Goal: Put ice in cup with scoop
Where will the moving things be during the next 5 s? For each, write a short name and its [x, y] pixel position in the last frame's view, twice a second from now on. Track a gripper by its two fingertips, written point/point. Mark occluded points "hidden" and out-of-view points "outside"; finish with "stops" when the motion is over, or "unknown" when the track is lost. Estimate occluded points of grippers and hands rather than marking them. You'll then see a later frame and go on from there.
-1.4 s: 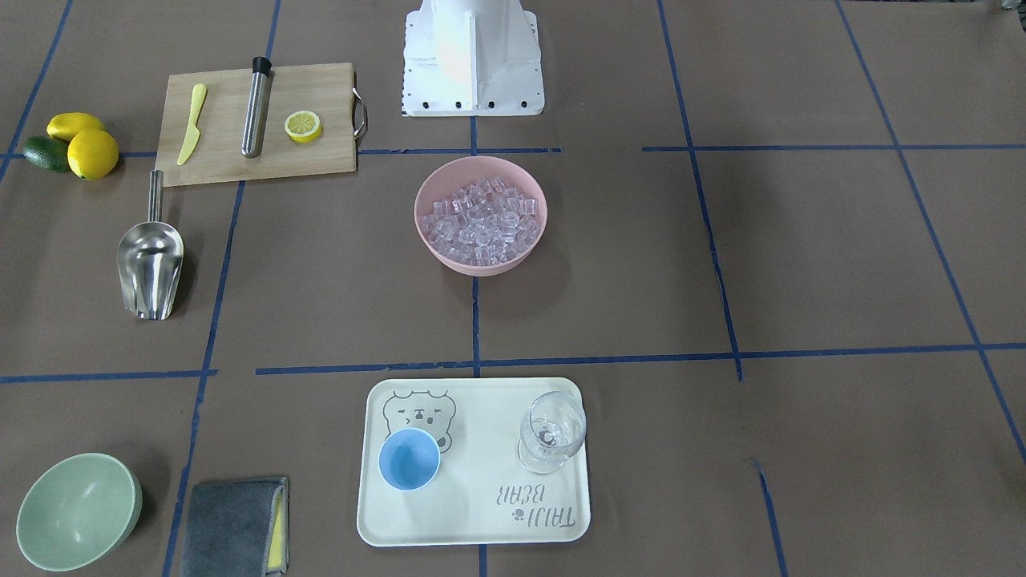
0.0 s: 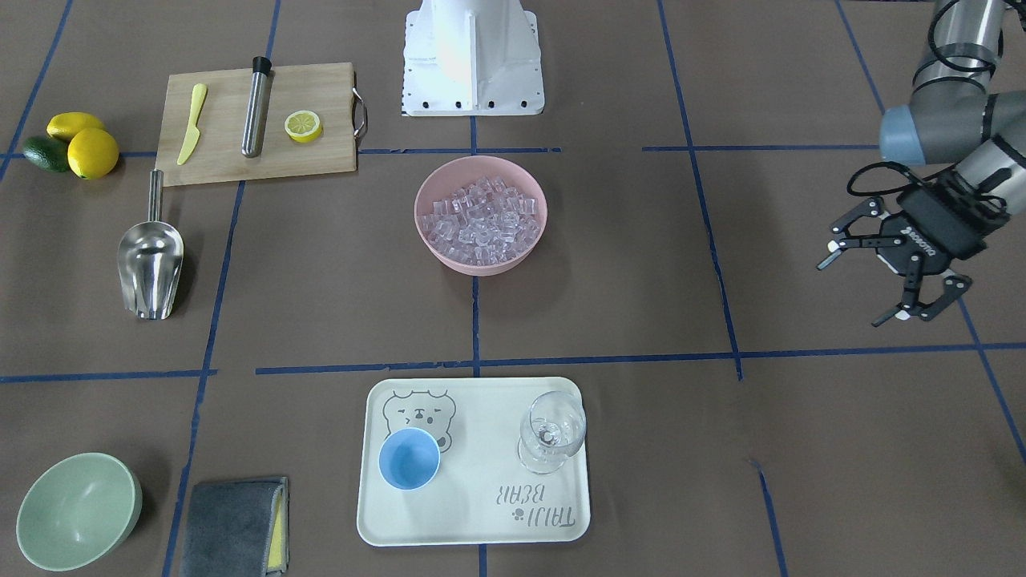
metal scoop: [151, 260] [151, 260] [151, 260] [151, 260] [151, 260] [151, 260] [151, 260] [151, 260] [151, 260] [177, 252] [203, 244]
robot's left gripper: [876, 325]/[823, 275] [694, 286]/[669, 233] [595, 256]/[582, 206] [563, 249]/[554, 202] [542, 254]/[533, 209] stops
robot's right gripper: outside outside outside outside [32, 227]/outside [121, 210]/[55, 222] [173, 198]/[114, 204] [181, 204]/[131, 209] [170, 203]/[153, 205] [174, 200]/[161, 201] [198, 185]/[185, 189]

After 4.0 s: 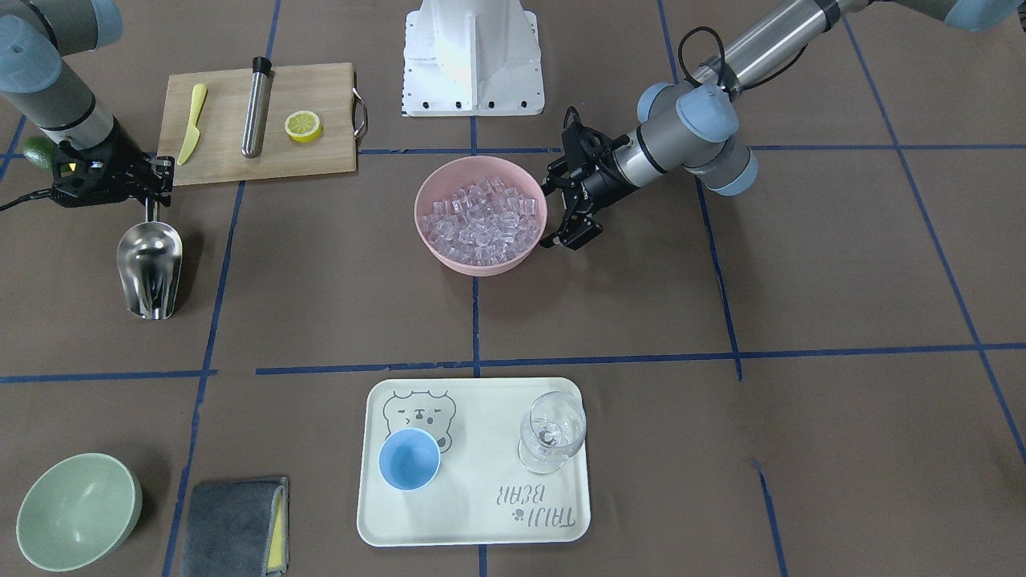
metal scoop: [151, 260] [177, 252] [203, 244] [230, 236] [284, 208] [340, 180] [383, 163] [412, 160] [426, 161] [430, 165] [443, 173]
robot's right gripper: [170, 203]/[153, 205] [174, 200]/[161, 201] [198, 185]/[186, 189] [206, 192]/[194, 200] [230, 171]/[218, 179] [291, 134]/[279, 141] [336, 101]/[325, 109] [358, 88]/[348, 95] [375, 94]/[365, 100] [383, 100]/[374, 106] [394, 114]/[386, 121]

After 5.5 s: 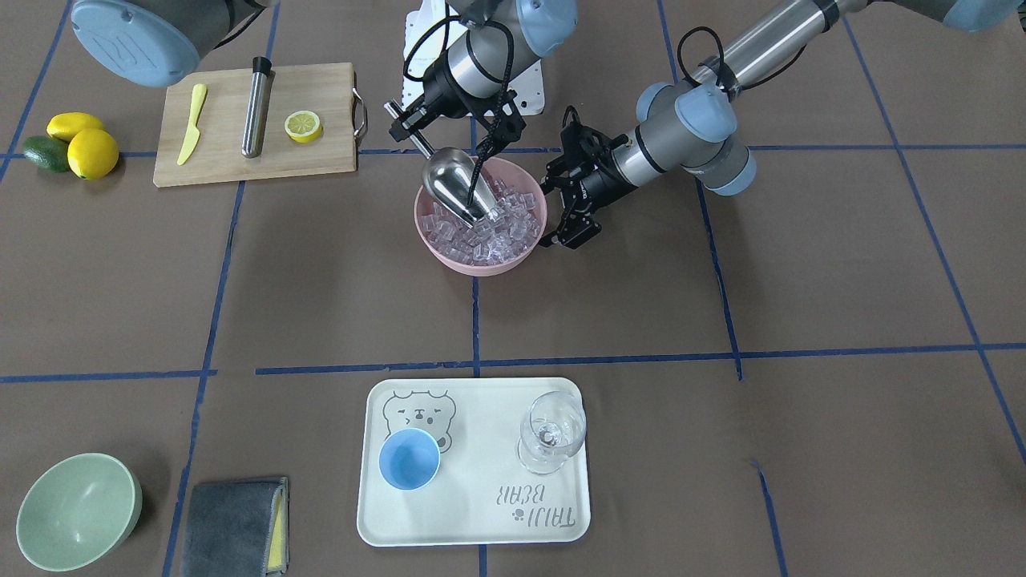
metal scoop: [457, 181] [453, 183] [450, 185] [449, 187] [456, 193] [457, 181] [435, 220] [406, 276] [377, 328] [348, 369] [339, 391]
small cluster of clear ice cubes: [484, 223] [482, 221] [479, 219] [479, 219] [485, 224] [488, 209] [458, 242] [417, 290] [378, 334] [346, 366] [340, 388]
robot's right gripper: [403, 130]/[395, 136] [406, 145]/[398, 151] [399, 155]/[391, 162] [393, 152]/[384, 159] [400, 163]/[392, 170] [403, 152]/[394, 159] [407, 145]/[397, 152] [375, 200]/[363, 206] [336, 275]/[323, 282] [294, 313]/[280, 321] [279, 306]/[265, 315]

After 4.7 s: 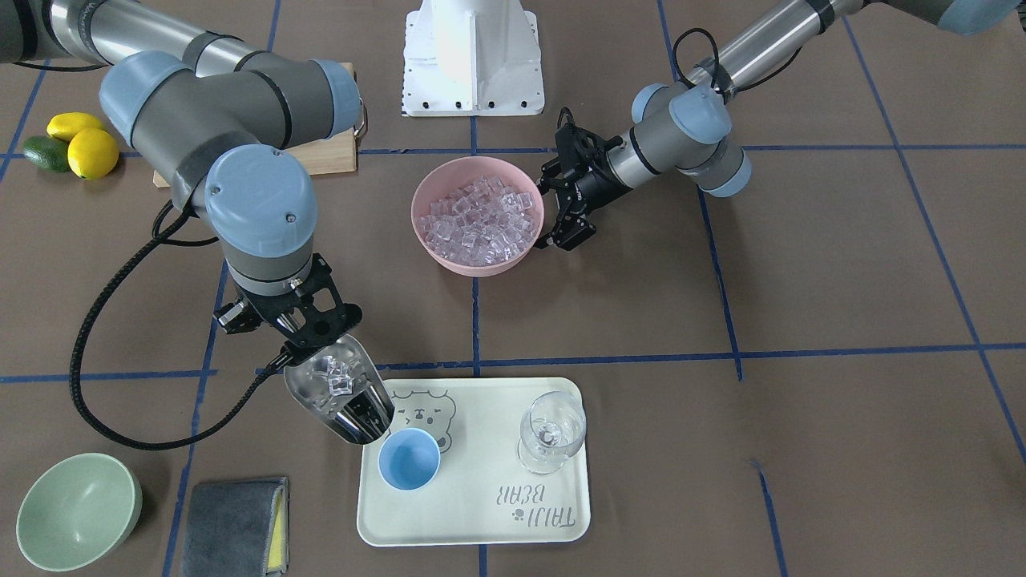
metal scoop: [337, 385] [341, 395] [345, 406] [351, 409] [350, 409] [345, 409] [340, 409] [282, 354] [220, 296] [180, 273] [173, 267]
small cluster of clear ice cubes: [333, 378] [344, 394] [356, 410] [376, 427] [409, 460] stops
robot's right gripper: [287, 311]/[273, 320] [280, 309]/[266, 318] [282, 312]/[268, 322] [283, 311]/[269, 322] [281, 312]/[266, 323] [279, 313]/[264, 324] [282, 304]/[267, 313] [291, 255]/[272, 257] [251, 198]/[235, 197] [216, 204]/[201, 203] [202, 199]/[189, 198]

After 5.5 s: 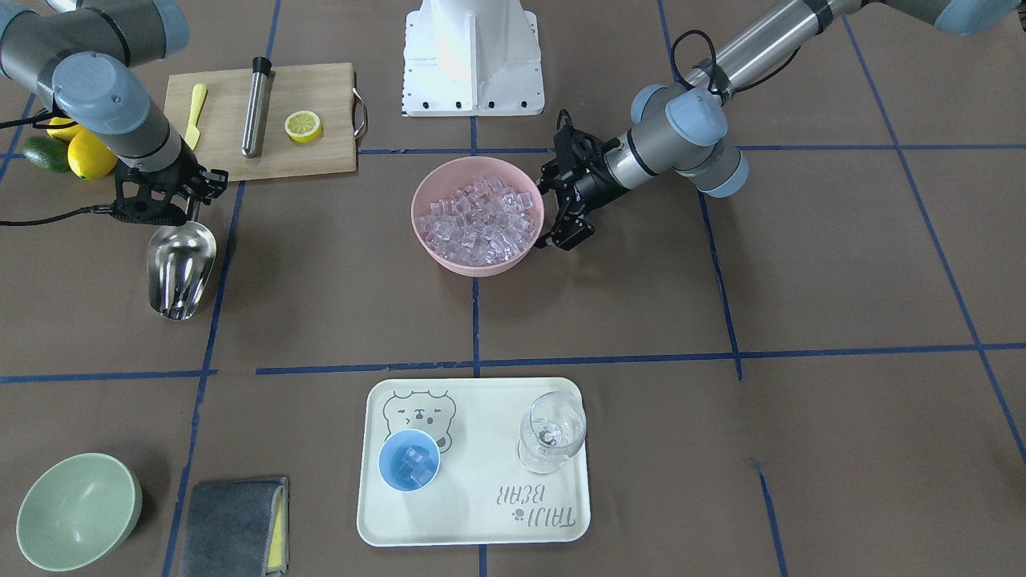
robot's left gripper: [532, 252]/[523, 208] [532, 252]/[524, 208] [532, 252]/[524, 208] [533, 252]/[524, 208] [533, 252]/[525, 208] [541, 261]/[531, 216] [619, 319]/[593, 272] [762, 386]/[712, 340] [1012, 386]/[927, 353] outside outside
robot's right gripper: [209, 200]/[196, 199] [220, 201]/[189, 199] [236, 211]/[178, 208] [153, 244]/[85, 249] outside outside outside stops

